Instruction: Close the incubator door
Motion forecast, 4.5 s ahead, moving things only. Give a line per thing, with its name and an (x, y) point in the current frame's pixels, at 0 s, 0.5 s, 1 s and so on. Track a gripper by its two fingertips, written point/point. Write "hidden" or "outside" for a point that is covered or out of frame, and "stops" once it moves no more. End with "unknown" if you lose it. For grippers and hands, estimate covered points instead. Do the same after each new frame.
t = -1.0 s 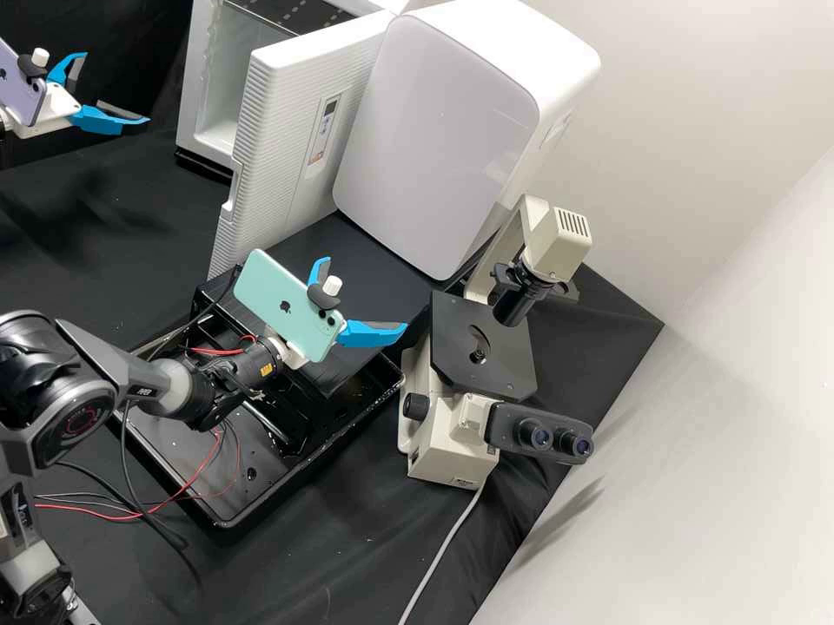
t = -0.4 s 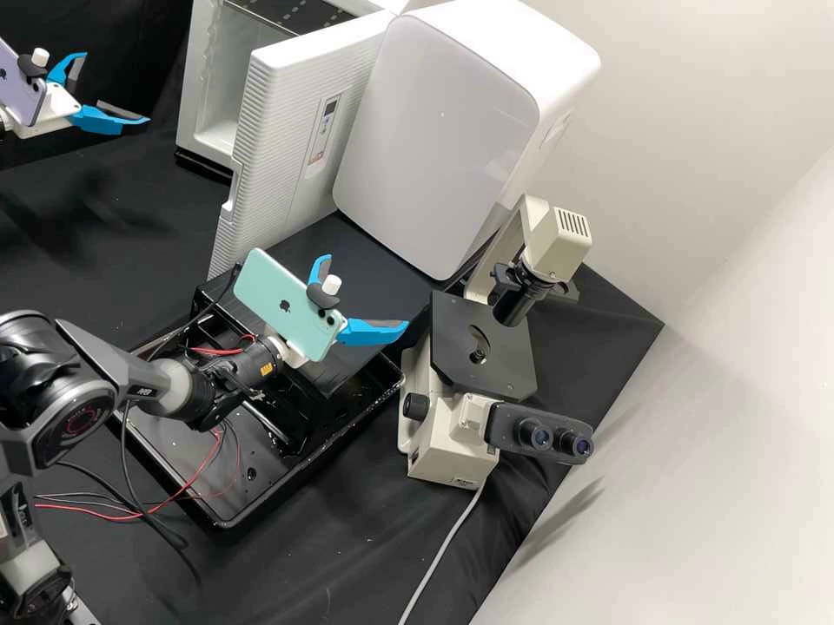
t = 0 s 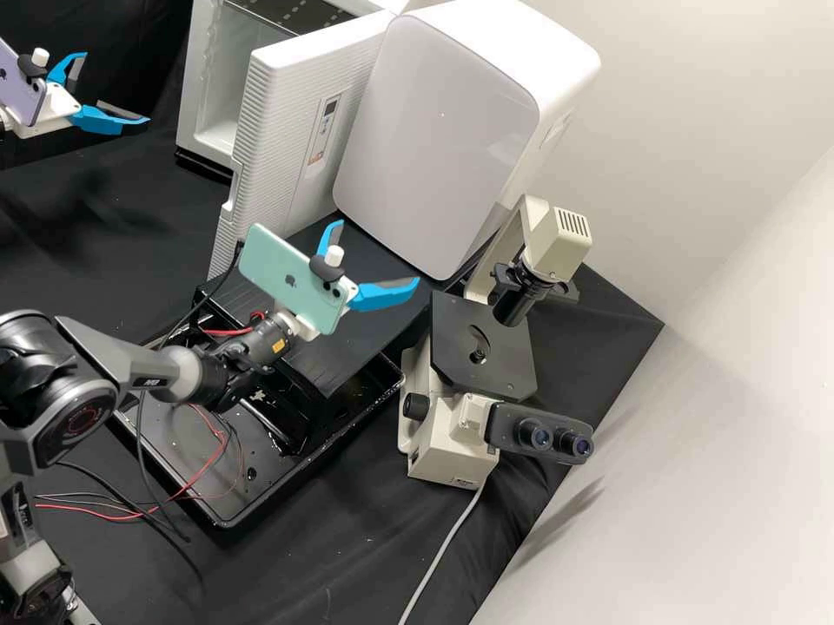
white ribbed incubator door: (300, 138) (300, 138) (300, 138) (299, 137) (293, 132) (272, 116) (263, 99) (265, 90) stops
robot's right gripper: (403, 273)/(365, 242) (413, 205)/(372, 179) (400, 149)/(356, 130) (383, 104)/(338, 89) (382, 92)/(337, 80) (348, 52)/(301, 48) (327, 22)/(280, 20) (332, 22)/(285, 19) (329, 47)/(283, 42) (365, 112)/(268, 85)

